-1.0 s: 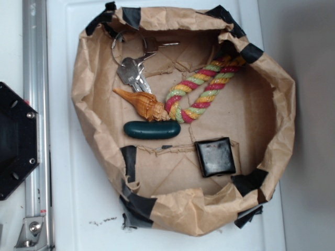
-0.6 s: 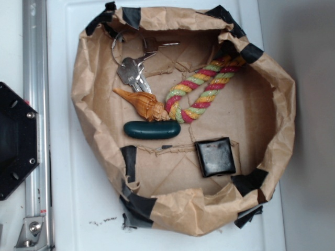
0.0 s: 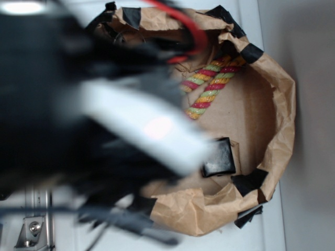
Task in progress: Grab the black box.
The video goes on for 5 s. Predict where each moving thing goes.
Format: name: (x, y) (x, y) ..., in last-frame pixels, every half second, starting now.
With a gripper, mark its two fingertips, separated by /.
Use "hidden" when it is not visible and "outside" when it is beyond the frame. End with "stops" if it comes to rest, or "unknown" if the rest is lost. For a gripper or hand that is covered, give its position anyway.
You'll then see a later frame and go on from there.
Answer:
black box: (215, 157) (215, 157) (215, 157) hidden hidden hidden (220, 157) (220, 157) (220, 157) (218, 156) (211, 149)
robot gripper: (99, 118)/(139, 118) (166, 115)/(209, 118) (177, 135)/(219, 136) (192, 154)/(232, 155) (196, 161)/(231, 160) (201, 161)/(225, 157) (191, 142)/(212, 131) (182, 128)/(208, 107) (194, 146)/(219, 124) (207, 165)/(229, 145) (201, 157)/(221, 140)

